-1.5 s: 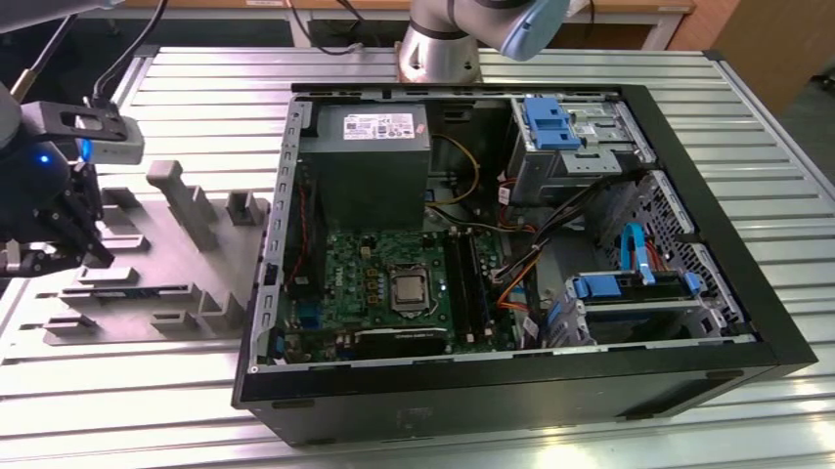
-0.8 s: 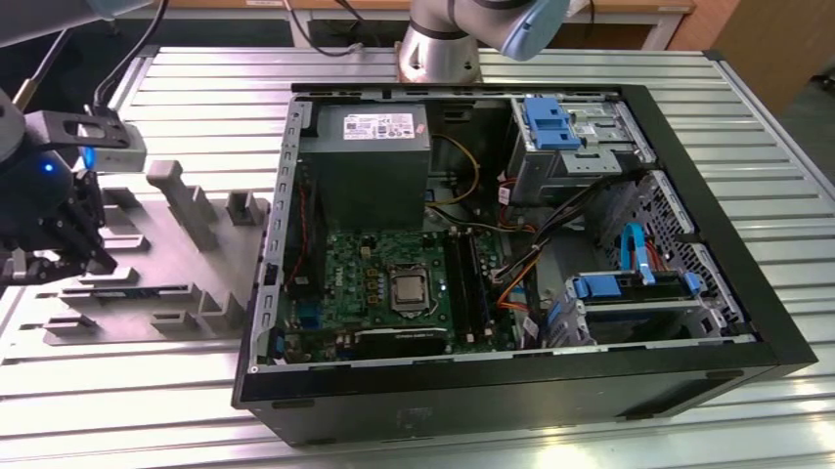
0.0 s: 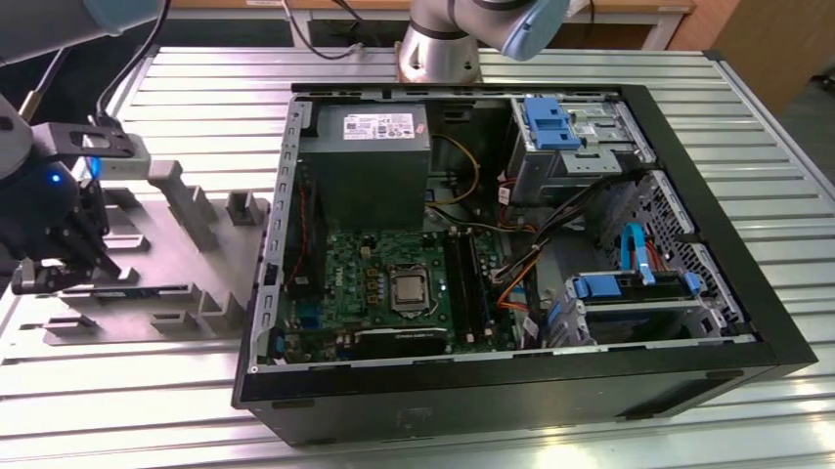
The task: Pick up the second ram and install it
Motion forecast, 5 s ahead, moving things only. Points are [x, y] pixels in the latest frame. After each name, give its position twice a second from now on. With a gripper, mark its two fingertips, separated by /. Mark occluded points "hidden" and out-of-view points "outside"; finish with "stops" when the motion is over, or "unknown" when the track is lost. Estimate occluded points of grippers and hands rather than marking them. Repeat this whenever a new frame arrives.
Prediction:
gripper: [110, 278]/[110, 278] [114, 281]/[114, 282] [117, 284]/[116, 285] [118, 286]/[118, 286] [118, 285]/[117, 287] [120, 278]/[115, 295] [121, 277]/[116, 298] stops

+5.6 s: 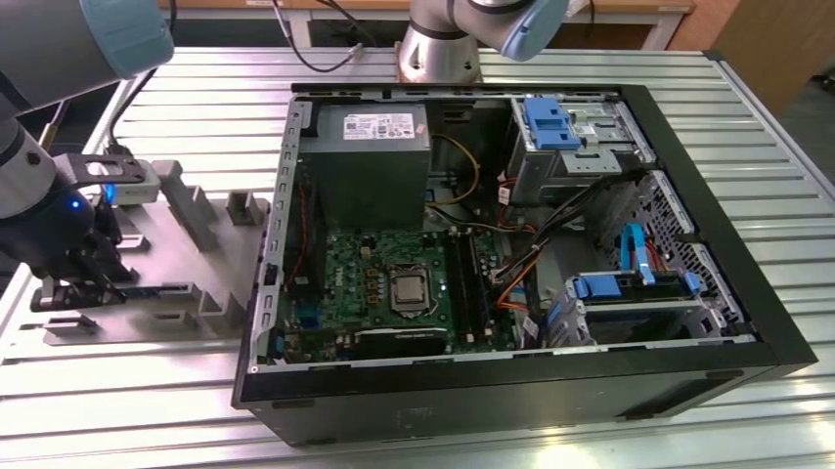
gripper: [124, 282]/[118, 302] [124, 282]/[118, 302] [123, 285]/[119, 299] [123, 285]/[119, 299] [122, 286]/[119, 298] [121, 291]/[120, 293] [121, 291]/[120, 292] [121, 291]/[121, 293] [122, 291]/[121, 292] [117, 287]/[117, 288] [112, 282]/[111, 284]

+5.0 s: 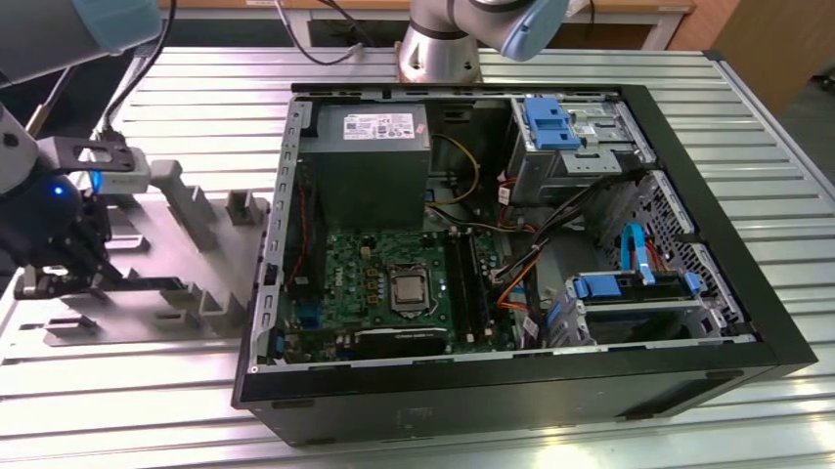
blue RAM stick: [116, 284] [111, 277] [104, 269] [97, 259] [84, 247] [71, 235] [58, 222] [46, 210] [33, 198] [23, 190] [23, 190]
gripper: [112, 282]/[111, 284] [105, 276]/[105, 277] [95, 267]/[95, 268] [83, 256]/[83, 258] [70, 244]/[69, 246] [56, 231]/[55, 233] [43, 219]/[42, 221] [29, 206]/[28, 208] [15, 194]/[14, 195] [7, 187]/[6, 188] [7, 186]/[6, 188]

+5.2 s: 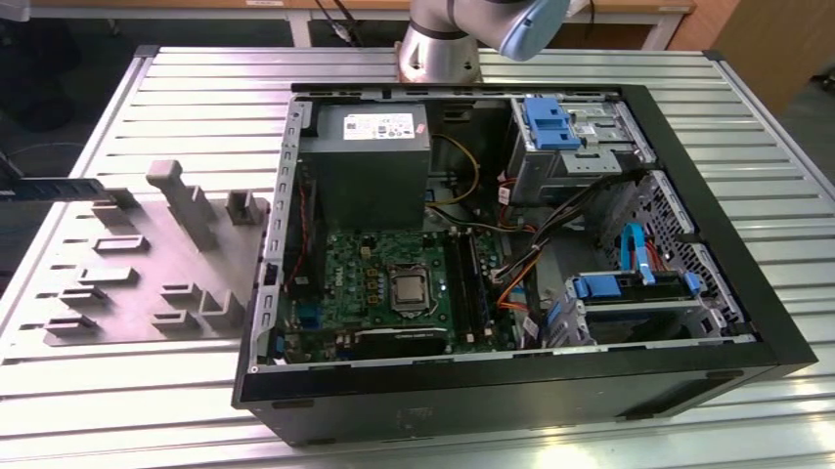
blue RAM stick: [23, 190] [42, 190] [62, 189] [85, 188] [111, 188] [129, 187] [134, 185] [137, 184] [146, 184] [168, 183] [194, 182]
gripper: [7, 186]/[6, 188] [20, 186]/[19, 188] [45, 185]/[44, 187] [74, 185]/[73, 187] [102, 184]/[101, 186] [124, 184]/[123, 185] [129, 183]/[128, 184] [128, 181]/[128, 183] [137, 181]/[137, 182] [160, 180]/[159, 182] [187, 180]/[187, 181]

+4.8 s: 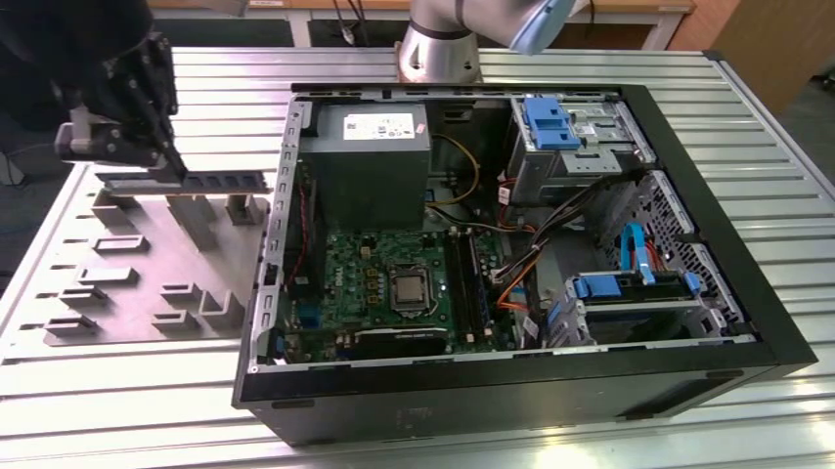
blue RAM stick: [183, 182] [210, 182] [238, 181] [264, 180] [291, 180] [319, 179] [346, 178] [372, 177] [398, 177] [409, 178] [417, 180]
gripper: [176, 180]/[175, 181] [204, 179]/[204, 181] [232, 179]/[232, 180] [259, 178]/[259, 180] [287, 177]/[287, 179] [314, 177]/[314, 178] [341, 176]/[340, 178] [367, 175]/[367, 177] [394, 175]/[394, 176] [415, 174]/[415, 176] [415, 175]/[415, 177]

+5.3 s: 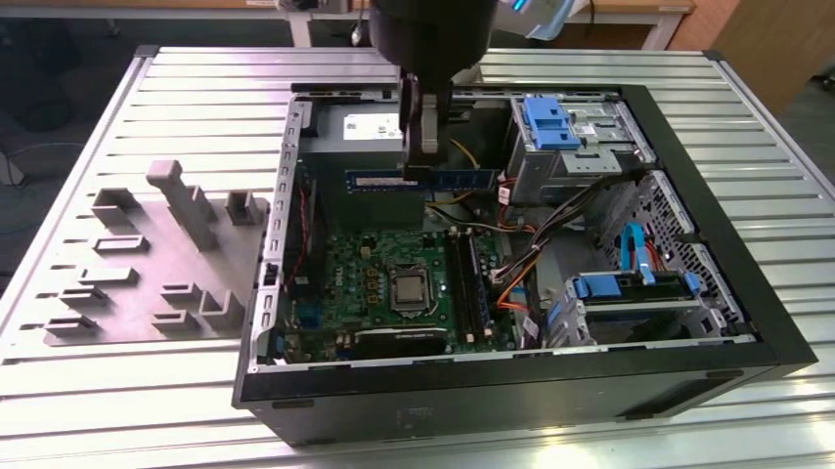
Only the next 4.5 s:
blue RAM stick: [421, 181] [421, 188] [420, 194] [419, 202] [419, 210] [419, 218] [417, 224] [417, 232] stops
gripper: [415, 179]/[415, 181] [414, 186]/[414, 187] [414, 193]/[414, 195] [414, 200]/[414, 202] [413, 209]/[414, 210] [413, 217]/[413, 218] [413, 224]/[413, 225] [413, 230]/[413, 232] stops

